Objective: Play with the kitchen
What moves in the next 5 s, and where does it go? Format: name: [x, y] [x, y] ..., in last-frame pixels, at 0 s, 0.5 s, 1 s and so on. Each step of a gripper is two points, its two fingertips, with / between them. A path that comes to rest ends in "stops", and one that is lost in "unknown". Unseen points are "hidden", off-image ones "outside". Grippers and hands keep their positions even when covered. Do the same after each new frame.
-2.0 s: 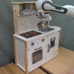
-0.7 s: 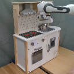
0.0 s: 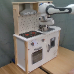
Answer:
small steel pot: [44, 29] [45, 29] [46, 31] [47, 31] [49, 31] [50, 30] [49, 28] [48, 26] [47, 24] [47, 26] [47, 27]
gripper: [48, 28]/[48, 28] [49, 29]/[49, 29] [50, 31]/[50, 31] [51, 31]/[51, 31] [53, 31]/[53, 31] [54, 31]/[54, 31] [53, 28]/[53, 28] [51, 27]/[51, 27] [50, 26]/[50, 26] [50, 27]/[50, 27] [50, 29]/[50, 29]

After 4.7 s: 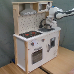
small steel pot: [48, 26] [46, 28] [46, 29] [45, 30] [45, 30] stops
gripper: [50, 28]/[50, 28] [50, 29]/[50, 29] [49, 30]/[49, 30] [48, 31]/[48, 31] [47, 31]/[47, 32] [45, 31]/[49, 32] [47, 32]/[47, 32] [47, 32]/[47, 32] [44, 32]/[49, 33] [43, 32]/[48, 33] [42, 32]/[46, 33]

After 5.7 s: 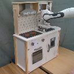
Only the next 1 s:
gripper: [41, 29]/[46, 31] [41, 27]/[46, 28] [41, 25]/[46, 26]

